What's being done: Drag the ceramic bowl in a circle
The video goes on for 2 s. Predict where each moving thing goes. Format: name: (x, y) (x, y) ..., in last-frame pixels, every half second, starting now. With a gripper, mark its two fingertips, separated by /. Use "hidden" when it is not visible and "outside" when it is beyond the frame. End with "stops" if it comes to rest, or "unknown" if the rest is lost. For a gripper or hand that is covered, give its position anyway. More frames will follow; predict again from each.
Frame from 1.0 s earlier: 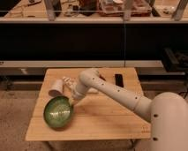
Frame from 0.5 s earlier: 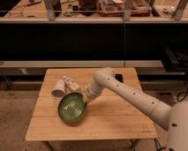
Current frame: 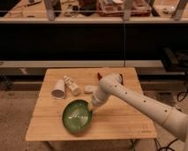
green ceramic bowl: (77, 116) (71, 131) (56, 135) (52, 125) (63, 114)
robot's right gripper: (93, 108)/(89, 109) (89, 120)/(85, 123) (73, 123)/(70, 126) (66, 114)/(62, 116) (77, 105)/(74, 106)

